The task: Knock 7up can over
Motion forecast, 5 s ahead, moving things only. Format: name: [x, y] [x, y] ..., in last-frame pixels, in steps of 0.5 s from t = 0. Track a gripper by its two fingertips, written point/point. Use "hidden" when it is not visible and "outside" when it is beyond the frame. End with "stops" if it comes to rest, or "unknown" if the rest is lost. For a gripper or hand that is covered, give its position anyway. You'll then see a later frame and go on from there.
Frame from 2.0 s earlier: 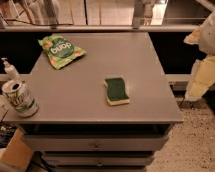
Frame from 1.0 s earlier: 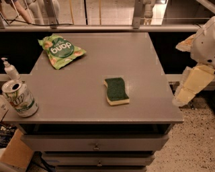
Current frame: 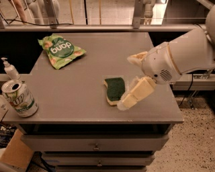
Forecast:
7up soda can: [20, 98] [20, 98] [20, 98] [20, 98] [20, 98] [20, 98] [20, 98] [24, 92] [40, 84] [57, 77] [74, 58]
robot gripper with yellow fingers: [120, 107]/[128, 59] [107, 110]/[117, 60] [95, 112]/[106, 62] [73, 113]/[89, 65] [50, 115]/[68, 68] [27, 117]/[47, 72] [7, 115]/[27, 76] [11, 102]/[25, 80] [28, 94]/[43, 73] [46, 85]/[60, 67] [64, 66]/[77, 48]

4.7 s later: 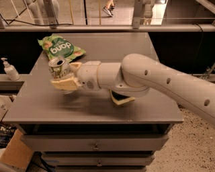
7up soda can: [63, 75] [80, 49] [90, 34] [104, 46] [113, 58] [117, 64] [119, 66] [121, 66] [122, 64] [123, 63] [121, 67]
green and yellow sponge: [120, 90] [120, 90] [120, 90] [120, 90] [120, 90] [120, 90] [120, 90] [119, 89] [116, 86] [115, 87] [115, 87]
robot gripper with yellow fingers: [52, 82]/[66, 65] [70, 58]/[83, 39] [80, 42]/[91, 24] [96, 55]/[105, 38] [109, 68]/[115, 51] [113, 73]/[118, 57] [116, 76]/[120, 60] [117, 76]/[121, 60] [118, 74]/[123, 58] [118, 73]/[124, 56] [117, 75]/[126, 53]

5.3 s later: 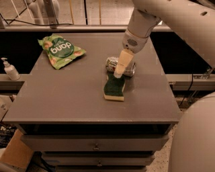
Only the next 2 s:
robot gripper with yellow fingers: [117, 77]/[127, 49] [121, 78]/[131, 48] [127, 77]/[143, 46] [133, 76]/[153, 45] [139, 78]/[162, 45]

